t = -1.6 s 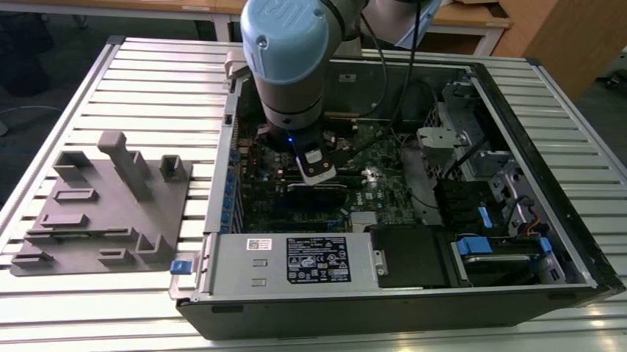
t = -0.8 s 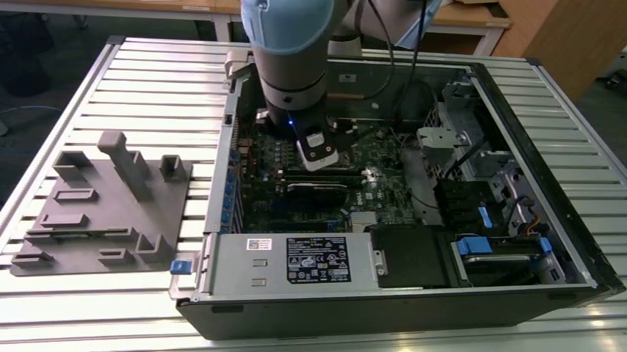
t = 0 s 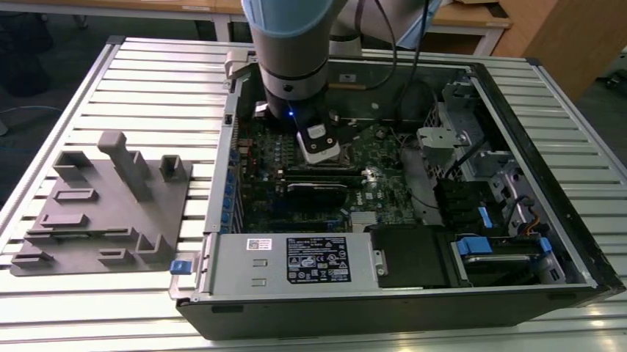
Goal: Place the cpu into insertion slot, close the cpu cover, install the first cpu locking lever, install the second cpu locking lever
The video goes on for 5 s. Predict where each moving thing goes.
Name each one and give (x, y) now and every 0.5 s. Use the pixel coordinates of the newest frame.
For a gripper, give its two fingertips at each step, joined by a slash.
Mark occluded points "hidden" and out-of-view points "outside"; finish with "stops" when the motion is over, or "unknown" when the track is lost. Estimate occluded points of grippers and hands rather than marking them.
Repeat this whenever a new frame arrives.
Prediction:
gripper: (300, 141)/(300, 141) (301, 138)/(301, 138) (302, 141)/(302, 141) (302, 141)/(302, 141) (302, 141)/(302, 141) (302, 141)/(302, 141) (305, 143)/(305, 143) (307, 148)/(307, 148) (313, 150)/(312, 150) (320, 152)/(320, 151) (319, 154)/(319, 154)

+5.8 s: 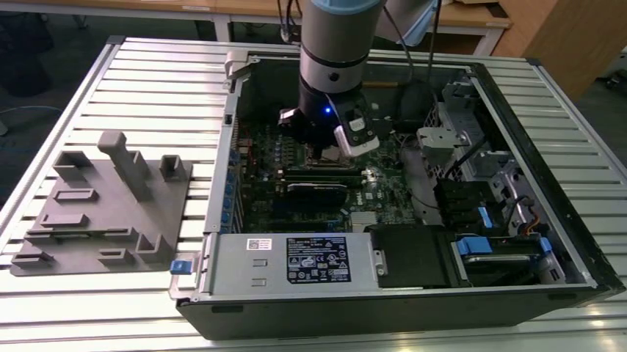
gripper: (318, 153)/(318, 153) (317, 154)/(316, 154) (314, 157)/(314, 157) (313, 159)/(313, 159) (313, 159)/(313, 159) (310, 162)/(310, 162) (307, 165)/(307, 165) (306, 166)/(306, 166) stops

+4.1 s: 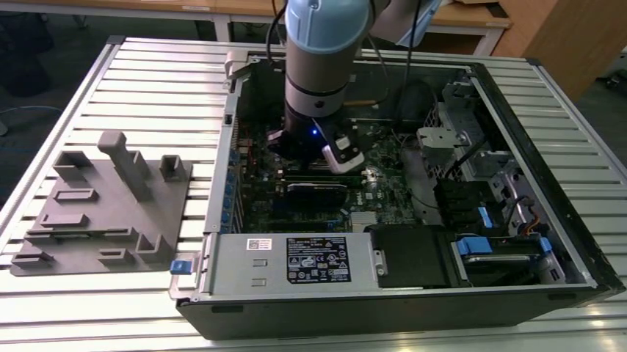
gripper: (304, 167)/(304, 167) (303, 166)/(303, 166) (302, 166)/(301, 166) (301, 165)/(301, 165) (299, 166)/(299, 166) (297, 166)/(297, 166) (298, 163)/(297, 163) (298, 157)/(298, 157) (299, 155)/(299, 155) (304, 155)/(303, 155) (316, 155)/(316, 155)

